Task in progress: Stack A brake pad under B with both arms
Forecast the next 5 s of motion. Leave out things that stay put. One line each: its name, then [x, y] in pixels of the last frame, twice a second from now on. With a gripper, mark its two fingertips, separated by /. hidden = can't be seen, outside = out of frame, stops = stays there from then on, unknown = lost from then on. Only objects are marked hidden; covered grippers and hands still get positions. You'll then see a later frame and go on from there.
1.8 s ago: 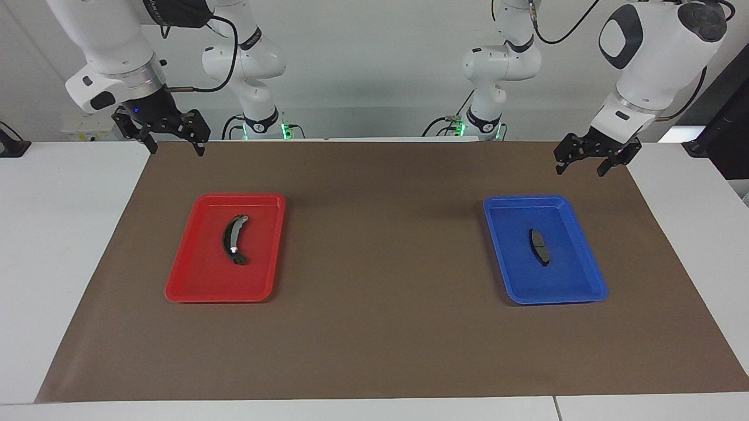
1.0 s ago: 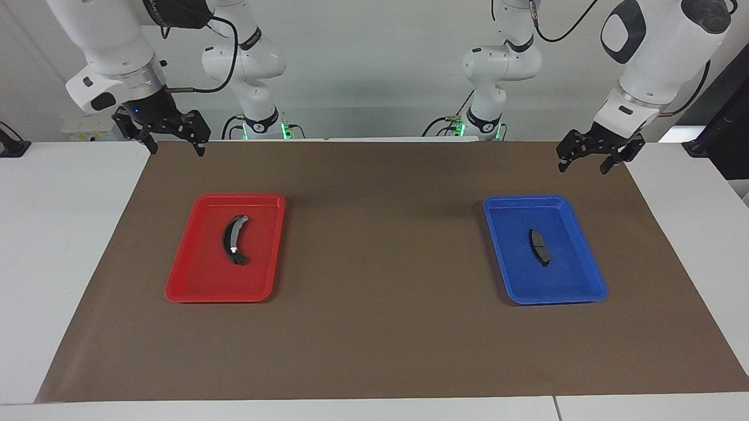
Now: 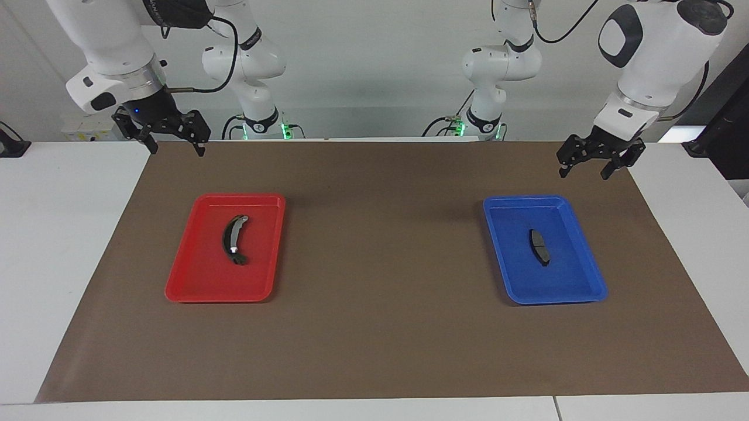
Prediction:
curved dark brake shoe with silver strip: [235, 240] [235, 240] [235, 240] [235, 240] [235, 240] [235, 240] [235, 240] [232, 240] [222, 241] [223, 241] [257, 238]
small dark grey brake pad: [540, 247] [540, 247] [540, 247] [540, 247] [540, 247] [540, 247] [541, 248] [488, 241] [429, 233] [399, 235] [387, 239]
robot's left gripper: [567, 174]/[606, 175] [554, 205]/[590, 206] [535, 234]/[567, 234] [528, 242]/[558, 242] [525, 244]/[553, 244] [532, 246]/[550, 245] [545, 245]/[558, 245] [482, 239]/[497, 241] [422, 226]/[435, 227] [387, 234]/[399, 235] [379, 234]/[399, 235]
robot's right gripper: [155, 150]/[199, 153] [153, 150]/[197, 153] [154, 153]/[198, 156] [188, 203]/[225, 203] [205, 236]/[238, 233] [208, 242]/[240, 239] [212, 243]/[241, 240] [222, 244]/[236, 242] [212, 244]/[228, 242] [205, 241]/[222, 238] [252, 238]/[269, 237]

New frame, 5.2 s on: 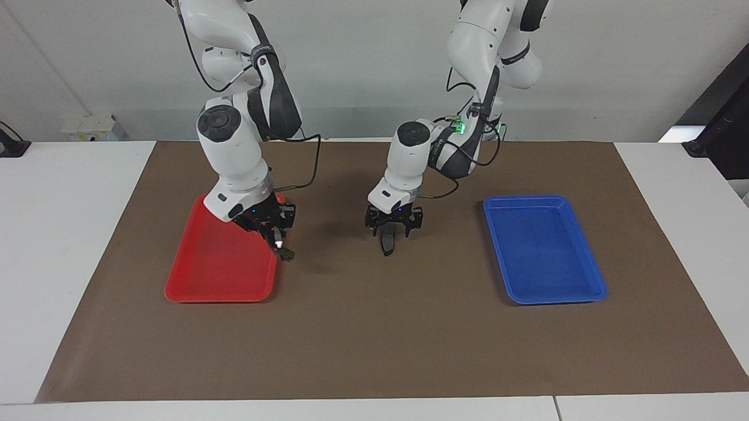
curved dark brake shoe with silver strip: [277, 237] [322, 234] [373, 231] [385, 234] stops
robot's left gripper: [377, 234]/[405, 235] [433, 227]/[466, 227] [532, 196]/[570, 199] [584, 166]/[624, 170] stops
robot's right gripper: [266, 237]/[282, 235] [307, 232]/[323, 233] [368, 230]/[382, 231] [375, 234]/[389, 235] [374, 237]/[388, 237] [374, 237]/[388, 237] [372, 234]/[397, 235] [336, 231]/[370, 233] [246, 226]/[284, 230] [189, 189]/[231, 196] [145, 149]/[188, 155]

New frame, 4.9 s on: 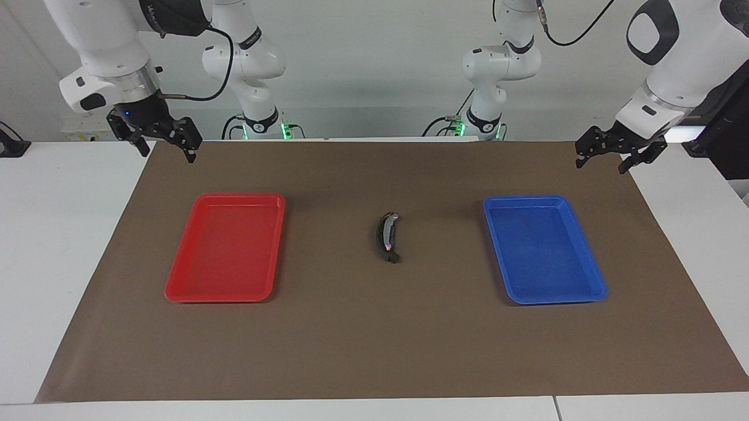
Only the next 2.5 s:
robot's right gripper: [147, 154]/[190, 160] [149, 148]/[192, 153] [150, 145]/[194, 149] [155, 142]/[198, 145] stops

